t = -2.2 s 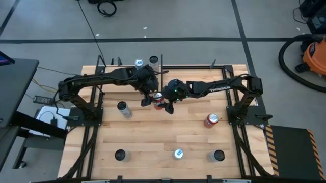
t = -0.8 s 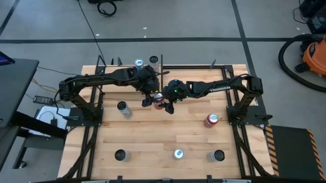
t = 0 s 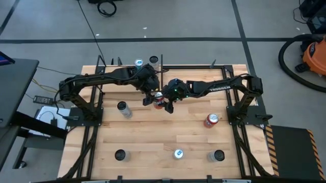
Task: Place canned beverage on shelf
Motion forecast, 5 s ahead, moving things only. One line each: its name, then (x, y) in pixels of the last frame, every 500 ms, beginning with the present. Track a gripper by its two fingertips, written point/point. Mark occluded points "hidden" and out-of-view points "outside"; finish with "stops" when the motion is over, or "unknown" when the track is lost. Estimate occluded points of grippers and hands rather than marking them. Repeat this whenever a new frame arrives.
robot's left gripper: (159, 93)/(159, 102) (159, 93)/(160, 102) (162, 89)/(162, 98) (160, 91)/(161, 100) (163, 90)/(163, 99) (168, 86)/(169, 95) (161, 90)/(161, 99) (160, 90)/(160, 100) (159, 88)/(160, 98) (157, 90)/(157, 99) (157, 91)/(157, 100)

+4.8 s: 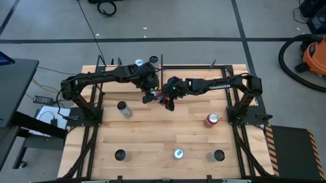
red soda can: (160, 97) (160, 97) (158, 100) (156, 103) (152, 105) (147, 105) stops
robot's left gripper: (157, 90)/(157, 99) (157, 91)/(157, 100) (153, 94)/(154, 103) (153, 95)/(154, 103) (151, 98)/(152, 105) (148, 97)/(149, 104) (149, 100)/(151, 107) (151, 98)/(152, 106) (150, 99)/(152, 107) stops
robot's right gripper: (160, 102)/(162, 93) (159, 101)/(161, 92) (157, 101)/(159, 93) (155, 98)/(157, 91) (156, 98)/(158, 92) (160, 93)/(161, 87) (161, 91)/(163, 84) (161, 91)/(163, 84) (168, 83)/(169, 76) (187, 76)/(188, 68) (186, 81)/(187, 73)

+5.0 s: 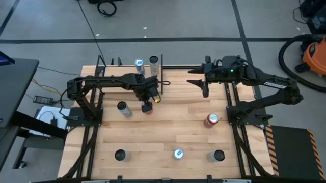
red soda can: (147, 106) (146, 106) (145, 106) (144, 106) (139, 98) (132, 87) (124, 73) (126, 74) (128, 70) stops
robot's left gripper: (148, 100)/(150, 108) (146, 102)/(148, 110) (145, 102)/(147, 111) (144, 101)/(146, 110) (142, 94)/(143, 102) (135, 79)/(138, 87) (124, 66)/(128, 73) (127, 67)/(131, 73) (129, 63)/(132, 69) (126, 62)/(130, 68) (126, 61)/(130, 67)

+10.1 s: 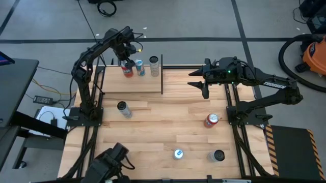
robot's left gripper: (125, 62)/(131, 69) (123, 55)/(131, 62) (129, 59)/(136, 66) (133, 69)/(139, 79) (122, 84)/(126, 95) (119, 95)/(124, 105) (120, 98)/(125, 108) (122, 99)/(127, 109) (119, 102)/(124, 112) (121, 102)/(126, 112) (122, 102)/(126, 111)
robot's right gripper: (187, 83)/(188, 75) (187, 83)/(188, 75) (187, 83)/(188, 75) (187, 82)/(188, 74) (187, 82)/(188, 74) (185, 75)/(186, 67) (184, 75)/(185, 67) (177, 79)/(178, 71) (176, 77)/(177, 69) stops

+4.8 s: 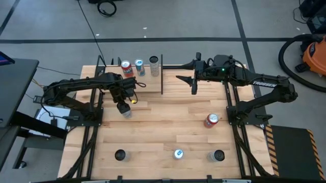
silver can with black top: (125, 110) (125, 110) (124, 108) (120, 89) (111, 75) (113, 69) stops
robot's left gripper: (122, 102)/(126, 111) (122, 104)/(125, 111) (123, 104)/(126, 111) (117, 85)/(121, 91) (105, 69)/(112, 71) (110, 64)/(117, 68) (109, 65)/(116, 68) (108, 64)/(115, 67) (108, 63)/(115, 66) (108, 64)/(115, 67) (108, 66)/(115, 69)
robot's right gripper: (176, 76)/(177, 67) (176, 76)/(177, 68) (176, 78)/(178, 69) (177, 81)/(178, 72) (177, 83)/(178, 74) (175, 85)/(176, 76) (174, 86)/(176, 78) stops

